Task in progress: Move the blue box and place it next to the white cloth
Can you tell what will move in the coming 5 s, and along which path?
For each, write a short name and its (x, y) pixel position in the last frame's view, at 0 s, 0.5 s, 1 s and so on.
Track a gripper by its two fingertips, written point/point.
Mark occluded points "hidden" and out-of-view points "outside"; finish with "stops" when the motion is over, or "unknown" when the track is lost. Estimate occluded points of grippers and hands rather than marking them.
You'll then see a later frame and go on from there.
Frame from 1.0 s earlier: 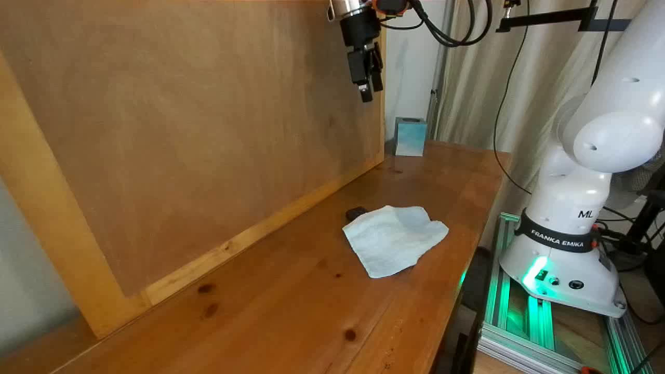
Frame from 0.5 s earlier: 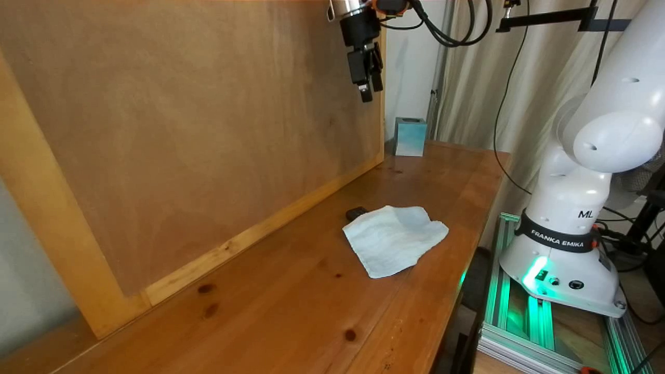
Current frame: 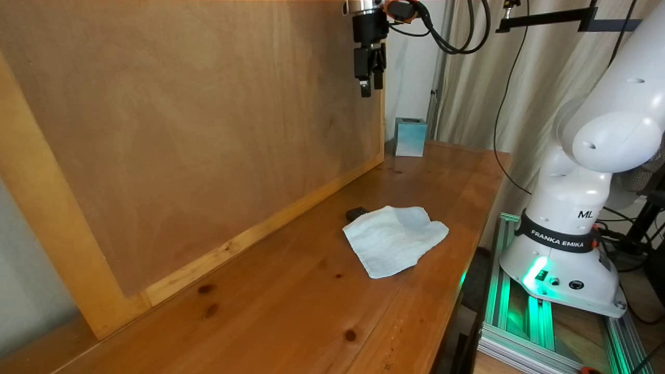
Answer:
blue tissue box: (410, 137) (410, 137) (410, 137) (410, 137) (410, 137) (410, 137) (411, 137) (411, 137) (412, 136) (426, 136) (441, 136)
gripper: (379, 88)/(367, 96) (410, 83)/(402, 89) (415, 94)/(409, 107) (421, 99)/(414, 113) (418, 100)/(412, 113) (410, 108)/(408, 122) (408, 117)/(406, 131) (405, 120)/(404, 135) (409, 128)/(408, 139) (424, 140)/(424, 142) (442, 138)/(441, 139)

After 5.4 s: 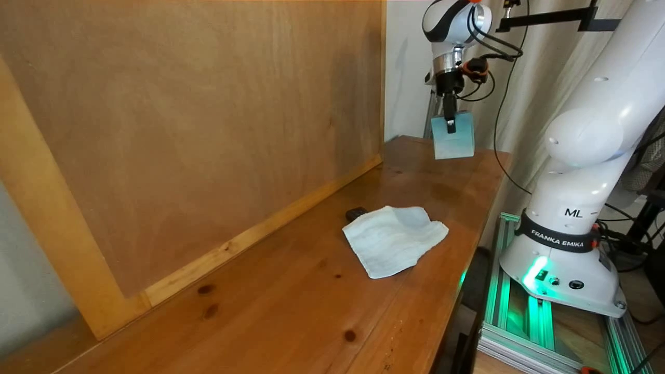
blue tissue box: (453, 136) (451, 140) (451, 157) (442, 161) (427, 151) (411, 154) (394, 163) (388, 171) (385, 178) (383, 183) (383, 183)
gripper: (454, 134)/(453, 134) (455, 135)/(455, 135) (450, 157)/(451, 156) (453, 162)/(454, 161) (430, 143)/(430, 143) (411, 161)/(410, 161) (389, 166)/(389, 167) (386, 177)/(386, 177) (384, 176)/(384, 180) (385, 161)/(385, 170) (407, 133)/(401, 142)

